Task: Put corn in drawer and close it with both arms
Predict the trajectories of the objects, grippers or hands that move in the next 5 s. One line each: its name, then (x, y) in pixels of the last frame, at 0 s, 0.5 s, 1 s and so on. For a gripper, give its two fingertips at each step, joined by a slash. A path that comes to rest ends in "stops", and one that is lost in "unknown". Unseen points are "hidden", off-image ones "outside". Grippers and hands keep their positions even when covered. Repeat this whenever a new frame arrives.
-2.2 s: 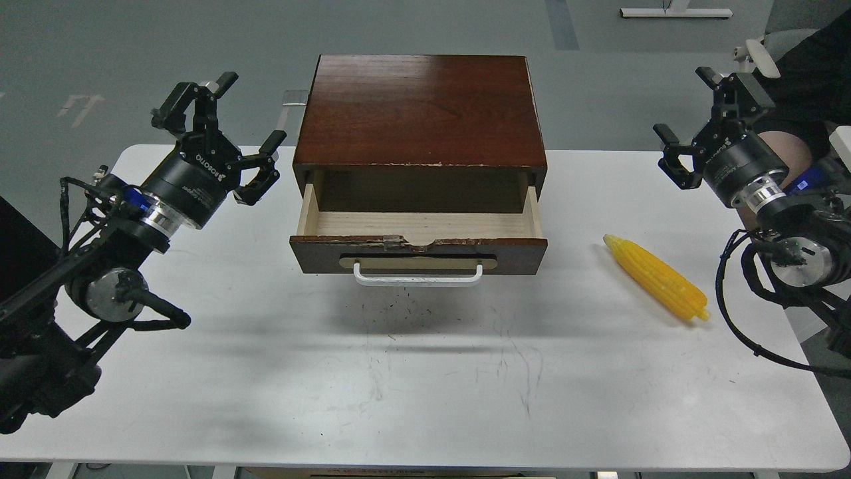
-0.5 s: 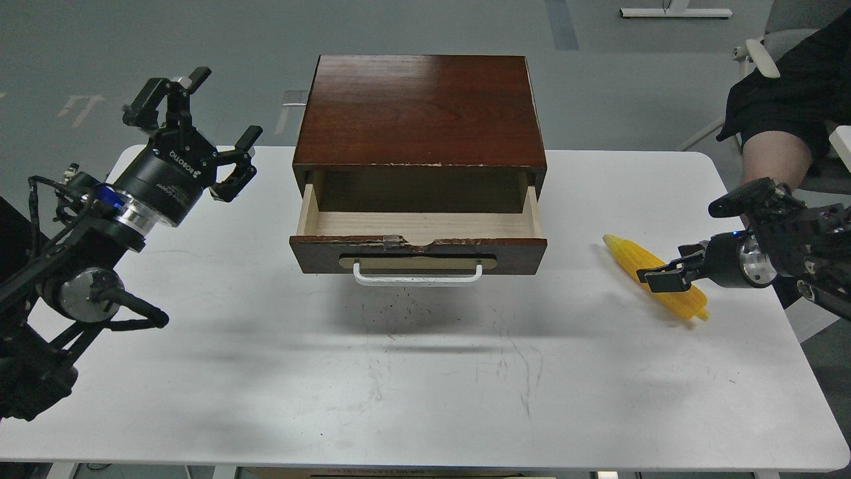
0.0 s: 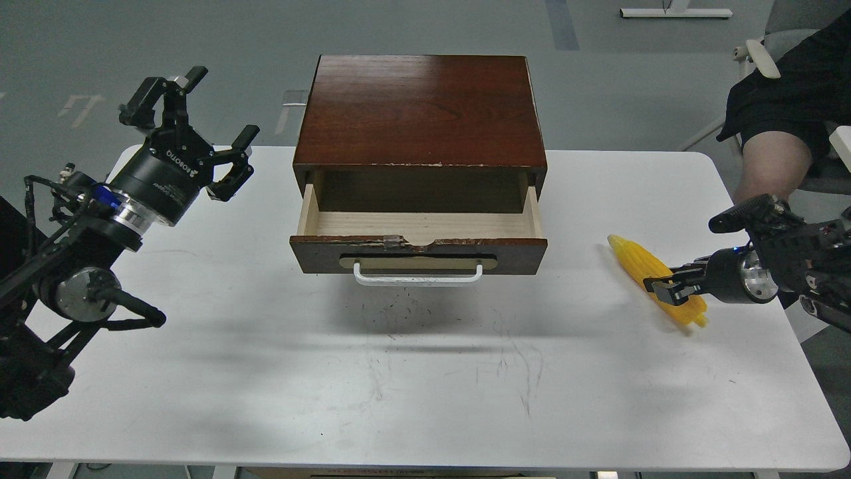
yellow corn cob: (658, 281) (621, 113) (506, 121) (442, 177) (418, 206) (423, 215) (428, 223) stops
robot's left gripper: (193, 64)/(245, 118) (191, 61)/(243, 114) (188, 58)/(241, 111) (187, 58)/(240, 112) (188, 58)/(241, 112) (188, 59)/(241, 112) (167, 37)/(230, 92) (257, 26)/(293, 84) (476, 229)/(476, 229) (453, 295)/(453, 295) (422, 292)/(422, 292)
robot's right gripper: (654, 283)/(655, 282) (615, 119)/(617, 119) (454, 138)/(456, 134) (430, 198)/(431, 188) (423, 235)/(429, 179) (384, 142)/(415, 90) outside/(608, 29) (704, 101)/(674, 152) (696, 134)/(668, 183) (695, 148)/(668, 195) (693, 150)/(668, 198)

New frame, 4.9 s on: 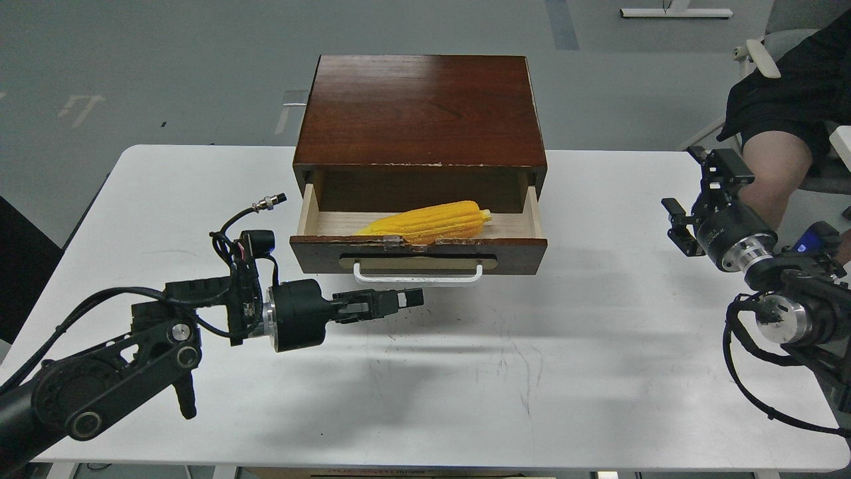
yellow corn cob: (427, 224) (427, 224) (426, 222) (425, 221) (425, 221) (425, 220) (422, 215) (419, 202) (418, 184) hidden hidden
wooden drawer with white handle: (418, 230) (418, 230) (417, 229) (416, 228) (416, 228) (416, 227) (416, 221) (415, 206) (417, 189) (419, 181) (419, 177)
robot's left gripper: (424, 290)/(424, 290) (420, 289)/(420, 289) (412, 278)/(412, 278) (407, 282)/(407, 282) (408, 289)/(408, 289) (406, 281)/(406, 281) (399, 277)/(399, 277) (385, 254)/(385, 254) (374, 235)/(374, 235) (373, 224)/(373, 224) (382, 214)/(382, 214)
robot's right gripper: (694, 150)/(668, 198) (693, 154)/(668, 201) (694, 154)/(668, 201) (694, 154)/(668, 201) (694, 155)/(668, 202) (694, 156)/(668, 203) (694, 160)/(668, 207) (694, 162)/(669, 209) stops

